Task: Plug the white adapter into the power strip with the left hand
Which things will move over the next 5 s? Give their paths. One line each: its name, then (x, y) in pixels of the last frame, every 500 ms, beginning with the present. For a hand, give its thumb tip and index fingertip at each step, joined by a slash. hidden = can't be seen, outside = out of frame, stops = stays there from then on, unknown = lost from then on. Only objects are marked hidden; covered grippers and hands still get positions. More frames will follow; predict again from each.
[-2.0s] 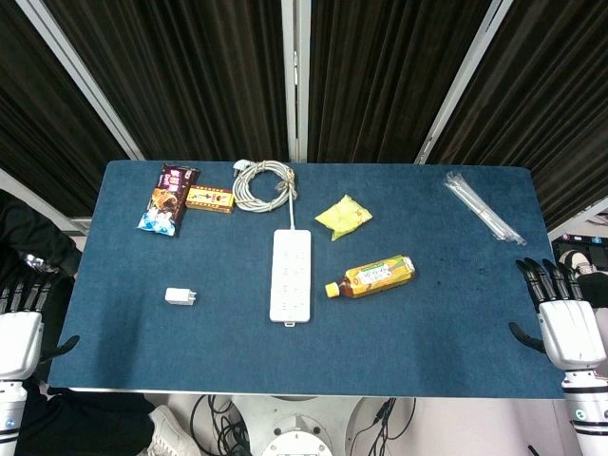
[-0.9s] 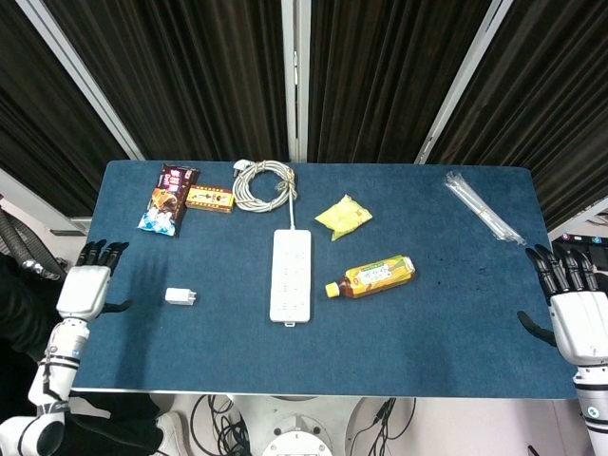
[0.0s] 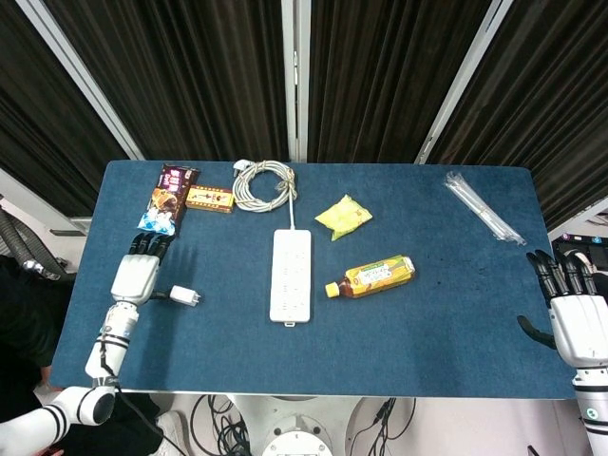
white adapter: (185, 296) (202, 303) (206, 305) (206, 305) (206, 305) (207, 301) (216, 281) (250, 257) hidden hidden hidden
left robot hand: (170, 295)/(173, 237) (187, 297)/(193, 238) (183, 299)/(192, 245) (198, 317)/(214, 275) (205, 322)/(221, 290) (205, 318)/(217, 290) (217, 294)/(225, 270) (253, 271)/(258, 245) (281, 263)/(288, 235) (287, 262)/(294, 236) (287, 263)/(294, 238)
right robot hand: (519, 317)/(527, 254) (521, 317)/(530, 254) (522, 319)/(532, 255) (521, 322)/(531, 258) (520, 324)/(530, 259) (518, 324)/(527, 260) (517, 326)/(526, 262) (525, 328)/(536, 265) (538, 329)/(553, 265) (541, 327)/(557, 264) (541, 326)/(557, 262)
human hand on the left: (57, 380)/(63, 390) (59, 382)/(73, 393) (57, 365)/(56, 380) outside outside (49, 383)/(40, 399) (45, 366)/(35, 376) (45, 319)/(37, 324) (41, 283)/(34, 288) (42, 254)/(35, 264) (47, 236)/(42, 252)

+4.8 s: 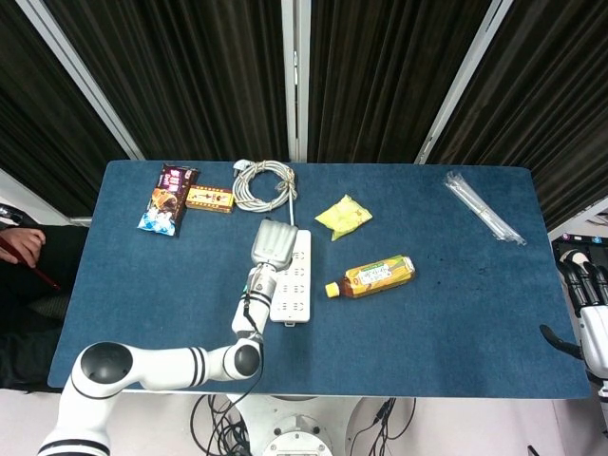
left robot hand: (287, 263)/(294, 237) (287, 263)/(294, 238) (286, 263)/(293, 238) (286, 263)/(293, 237) (286, 263)/(293, 238) (287, 260)/(291, 237) (286, 260)/(290, 237) (285, 265)/(291, 236) (287, 270)/(300, 225) (308, 255)/(310, 228) (315, 240)/(310, 229)
human hand on the left: (45, 239)/(39, 255) (50, 229)/(47, 248) stops

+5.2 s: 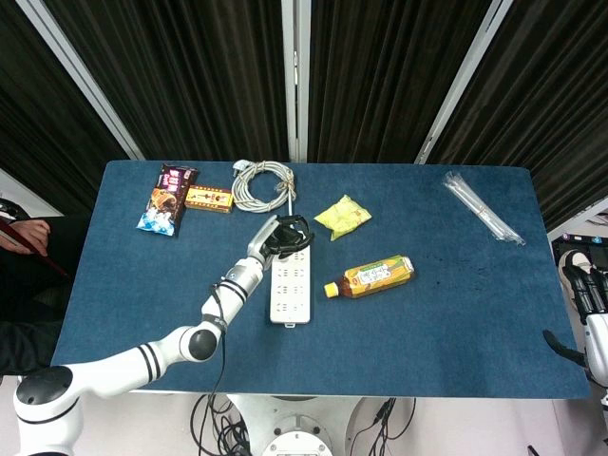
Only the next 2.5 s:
left robot hand: (313, 235)/(308, 228) (310, 235)/(305, 229) (317, 241)/(311, 235) (319, 244)/(314, 237) (298, 241)/(293, 226) (248, 232)/(245, 200)
human hand on the left: (49, 231)/(47, 250) (49, 231)/(47, 250) (49, 231)/(47, 250) (49, 231)/(47, 250) (47, 236)/(43, 255) (42, 248)/(34, 267)

